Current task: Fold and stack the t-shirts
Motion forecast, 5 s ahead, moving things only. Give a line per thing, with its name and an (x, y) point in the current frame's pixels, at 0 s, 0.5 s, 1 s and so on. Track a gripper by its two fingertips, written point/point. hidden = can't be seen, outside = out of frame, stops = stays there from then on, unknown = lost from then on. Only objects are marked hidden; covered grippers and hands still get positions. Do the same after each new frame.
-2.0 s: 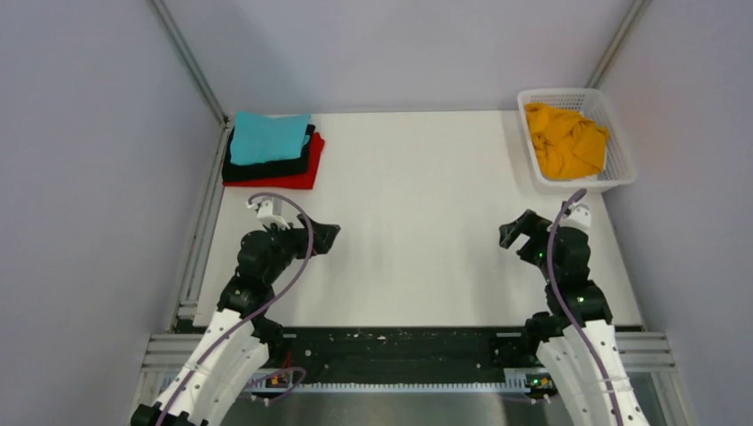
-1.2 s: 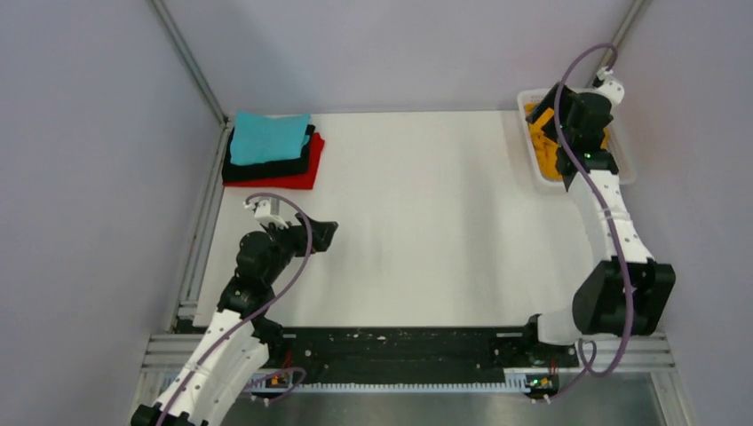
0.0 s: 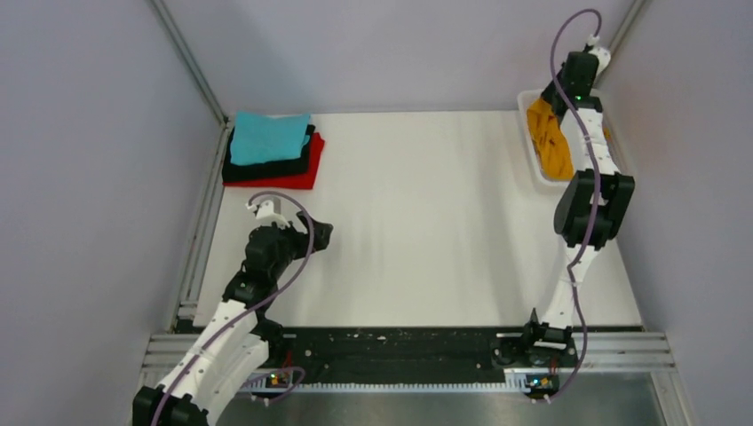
orange t-shirt: (565, 140) (571, 90) (414, 98) (402, 198) (416, 225) (418, 227) (418, 227) (412, 224) (392, 209) (441, 201) (439, 245)
robot's left gripper: (303, 233)/(330, 225) (304, 235)/(328, 226) (303, 238)/(326, 228) (299, 245)/(323, 232) (308, 270)/(332, 254) (316, 274)/(332, 262) (333, 260)/(333, 260) (333, 252)/(333, 252) (305, 192)/(305, 192) (234, 167)/(234, 167) (231, 184)/(231, 184)
robot's right gripper: (548, 92)/(549, 92) outside outside (466, 129)/(467, 130) (503, 204)/(534, 220) (490, 232)/(519, 246) (470, 259)/(500, 266) (481, 249)/(482, 249) (511, 171)/(511, 171) (585, 129)/(586, 129) (622, 139)/(623, 139)

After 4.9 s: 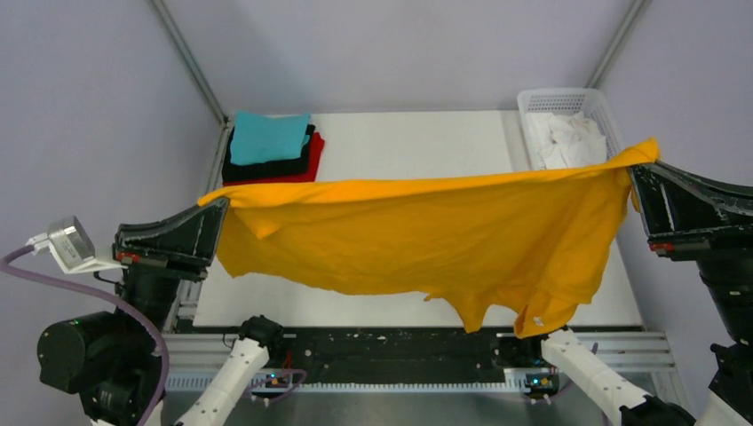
orange t-shirt: (445, 241) (423, 254) (415, 259) (415, 258) (423, 262) (428, 265) (428, 265) (424, 262) (416, 257) stops
robot's left gripper: (223, 191)/(223, 191) (295, 167)/(301, 162) (301, 203)/(325, 183) (321, 231)/(344, 212) (346, 259)/(372, 244) (330, 236)/(359, 223) (338, 236)/(357, 228) (346, 227)/(346, 227) (314, 184)/(340, 173) (314, 232)/(343, 219) (324, 232)/(341, 222)
robot's right gripper: (634, 151)/(634, 150) (500, 125)/(501, 125) (455, 167)/(485, 172) (443, 213)/(472, 220) (462, 227)/(490, 239) (467, 226)/(497, 235) stops

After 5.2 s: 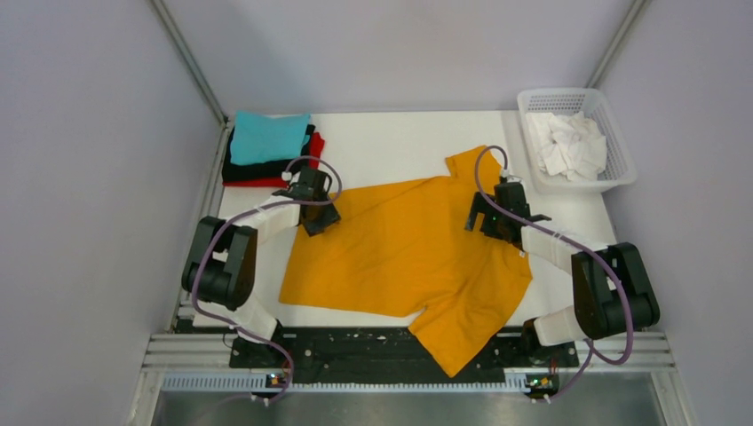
orange t-shirt: (414, 255) (414, 254) (413, 251) (408, 246) (408, 246) (408, 246) (419, 233) (428, 218) stops
robot's left gripper: (322, 230)/(336, 221) (329, 220)/(329, 220) (333, 186)/(333, 186) (311, 166)/(327, 146) (334, 159)/(358, 141) (337, 208)/(364, 196) (340, 192)/(365, 178) (343, 183)/(367, 169) (320, 242)/(350, 228) (298, 284)/(320, 265) (310, 273)/(316, 267)
robot's right gripper: (469, 224)/(499, 231) (469, 224)/(499, 231) (469, 224)/(499, 231) (469, 223)/(499, 230) (465, 217)/(496, 224) (463, 198)/(494, 206) (466, 164)/(494, 173) (466, 158)/(495, 162) (467, 200)/(501, 205) (470, 219)/(502, 225) (472, 218)/(504, 225)

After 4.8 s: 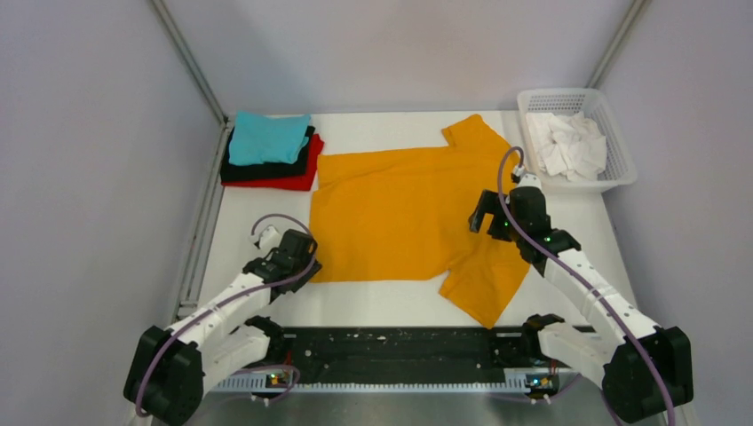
orange t-shirt: (428, 218) (428, 218) (428, 218) (428, 218) (428, 219) (426, 222) (426, 226) (424, 215) (422, 207) stops
robot's left gripper: (303, 278)/(316, 266) (316, 269)/(316, 269) (316, 266)/(316, 266) (305, 275)/(305, 275) (303, 279)/(303, 279) (299, 284)/(299, 284) (299, 282)/(299, 282) (308, 247)/(308, 247) (303, 222)/(303, 222) (301, 214)/(301, 214) (289, 226)/(308, 204)
robot's right gripper: (471, 218)/(503, 225) (473, 219)/(506, 226) (468, 236)/(502, 240) (457, 311)/(483, 307) (467, 319)/(486, 317) (477, 326)/(478, 325) (481, 320)/(482, 320) (482, 248)/(483, 249) (490, 209)/(491, 209) (489, 194)/(489, 194) (469, 176)/(488, 171)

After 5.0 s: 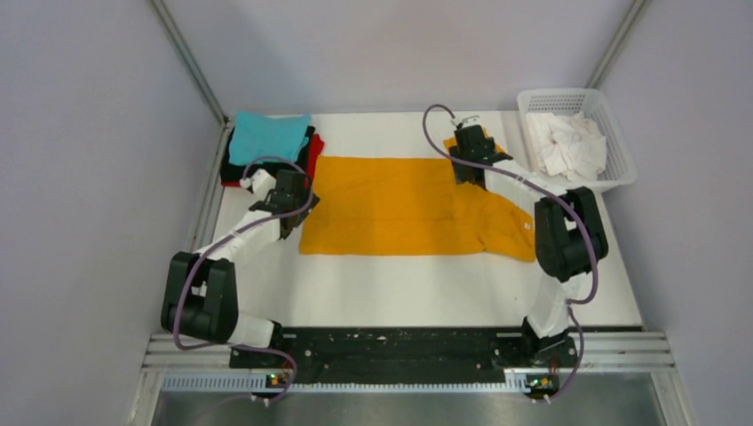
orange t-shirt: (421, 204) (421, 204) (424, 216) (427, 250) (426, 255) stops
robot's left gripper: (288, 224)/(309, 201) (330, 219)/(355, 202) (333, 235)/(358, 219) (330, 278)/(354, 259) (324, 291)/(347, 269) (305, 234)/(333, 214) (293, 207)/(320, 192) (304, 207)/(319, 200) (309, 212)/(318, 208) (313, 213)/(313, 213) (306, 207)/(306, 207)
robot's right gripper: (467, 174)/(489, 169) (449, 210)/(480, 211) (453, 229)/(483, 235) (460, 263)/(489, 272) (463, 268)/(493, 280) (461, 223)/(490, 232) (461, 213)/(492, 218) (464, 215)/(496, 219) (467, 214)/(499, 219) (469, 214)/(501, 220) (468, 188)/(500, 198)

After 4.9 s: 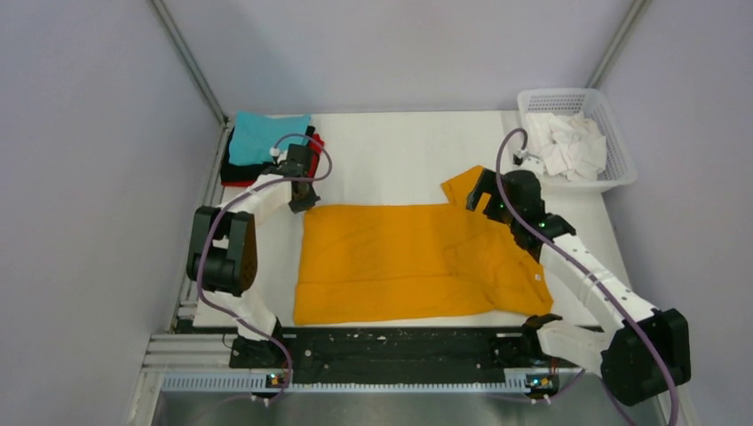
orange t-shirt: (426, 257) (426, 257) (426, 257) (425, 260) (424, 264) (424, 269) (423, 273) (423, 276) (422, 279) (422, 276) (412, 244)
robot's left gripper: (307, 208)/(307, 208) (308, 208)/(308, 208) (309, 208)/(309, 208) (310, 210)/(310, 210) (311, 215)/(311, 215) (306, 236)/(306, 236) (302, 256)/(302, 256) (291, 270)/(305, 259) (306, 257)/(331, 239) (321, 267)/(349, 253) (324, 278)/(351, 263)
robot's right gripper: (469, 196)/(502, 206) (464, 164)/(496, 172) (461, 164)/(478, 168) (475, 173)/(475, 173) (481, 181)/(481, 181) (501, 205)/(501, 205) (505, 240)/(506, 240) (499, 263)/(517, 268) (477, 242)/(510, 253) (464, 250)/(495, 261) (422, 168)/(448, 178)

